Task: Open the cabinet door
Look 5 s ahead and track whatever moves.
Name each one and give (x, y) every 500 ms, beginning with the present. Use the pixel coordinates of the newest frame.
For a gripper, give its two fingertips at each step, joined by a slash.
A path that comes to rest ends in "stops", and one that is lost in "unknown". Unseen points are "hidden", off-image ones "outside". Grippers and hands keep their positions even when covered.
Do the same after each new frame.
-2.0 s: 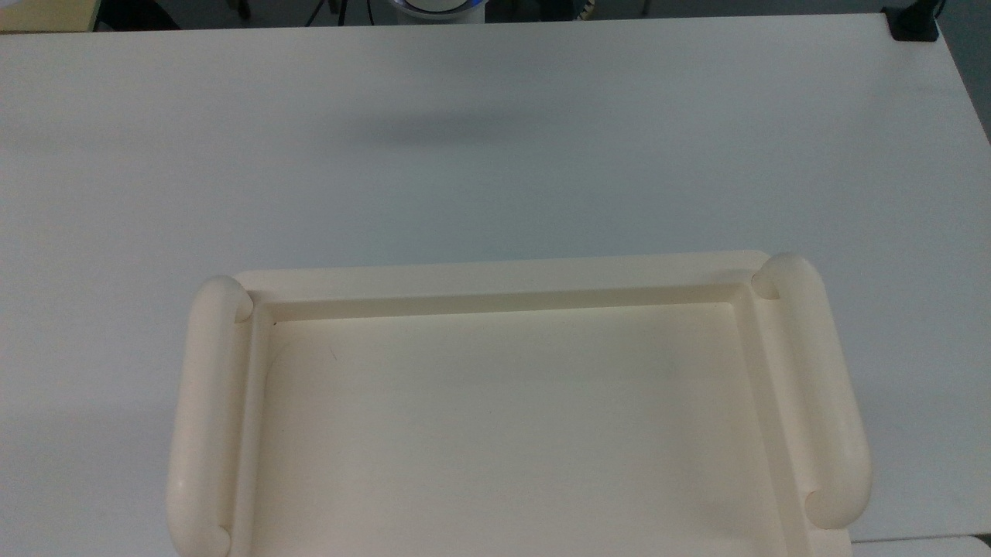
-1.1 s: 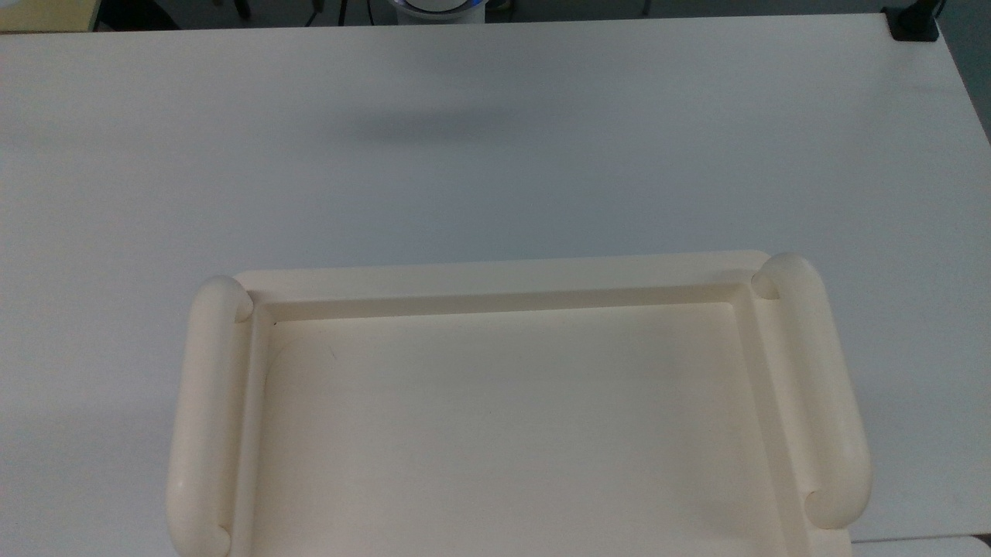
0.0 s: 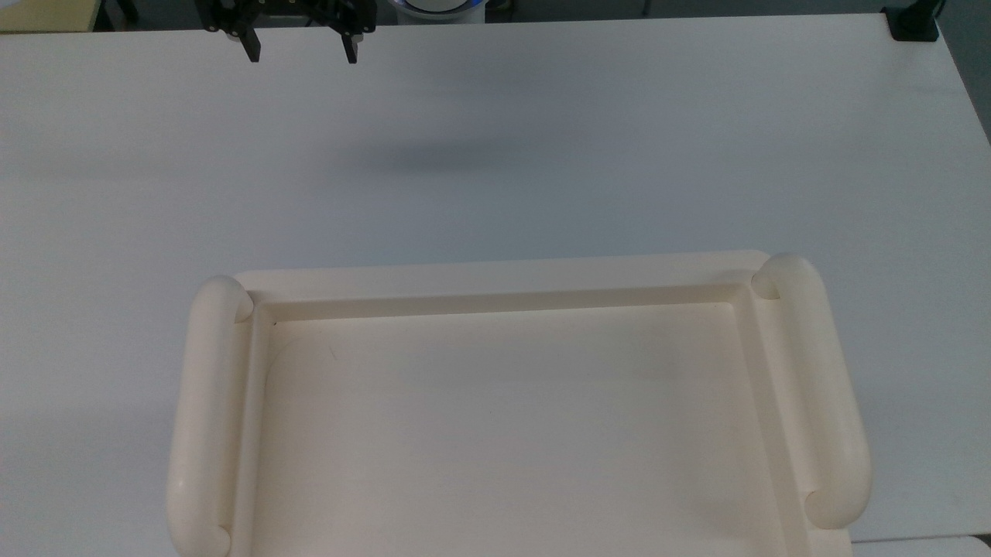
gripper: (264, 59)/(352, 61) (264, 59)/(351, 62) (259, 91)/(348, 95) (345, 132)/(440, 125) (454, 194)/(550, 184) (524, 224)/(623, 212) (566, 226)/(667, 212) (592, 278)/(688, 265) (602, 317)/(681, 309) (609, 318)/(665, 313) (617, 320)/(654, 317)

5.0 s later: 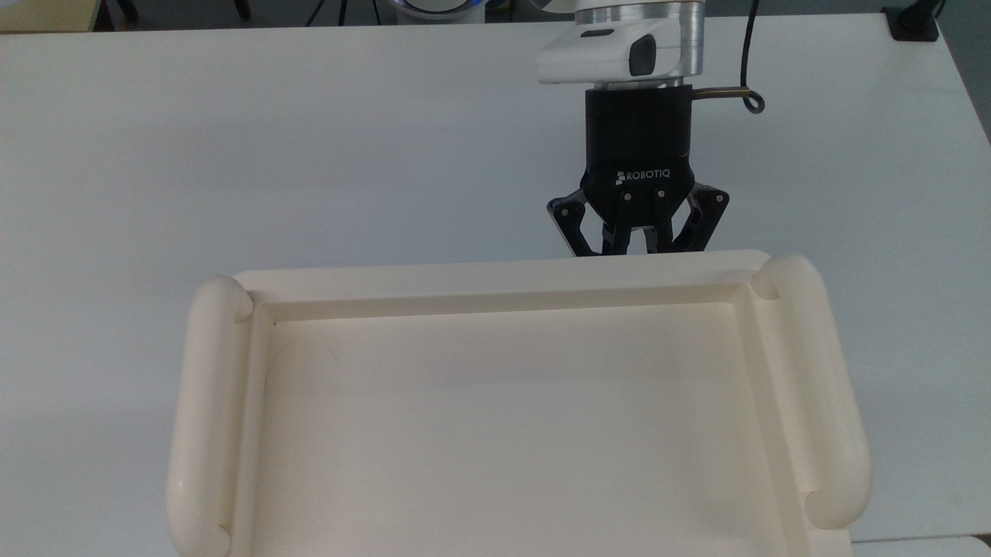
cream cabinet door: hidden hidden hidden hidden hidden hidden hidden hidden hidden (505, 300) (497, 280)
gripper: (618, 320)/(654, 317) (622, 320)/(652, 318) (628, 320)/(655, 318) (636, 312)/(657, 311) (635, 310)/(683, 307) (631, 318)/(666, 318) (632, 320)/(652, 320) (633, 318)/(649, 318) (628, 302)/(644, 302) (625, 292)/(641, 292) (606, 250)/(622, 249)

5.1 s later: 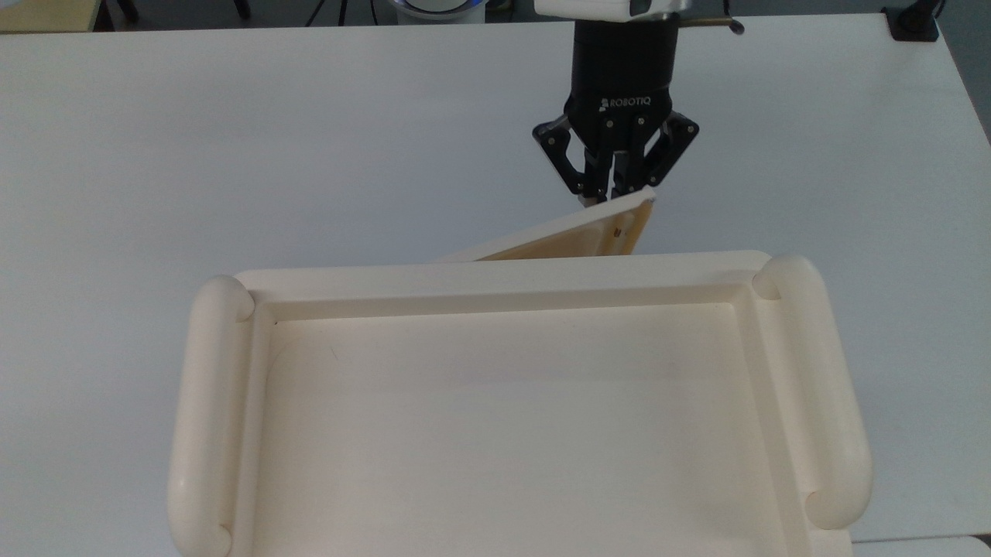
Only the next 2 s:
cream cabinet door: (495, 275) (467, 244) (425, 215) (380, 200) (356, 197)
gripper: (599, 237)/(615, 236) (554, 182)/(569, 180) (414, 120)/(475, 111) (286, 22)/(381, 18) outside

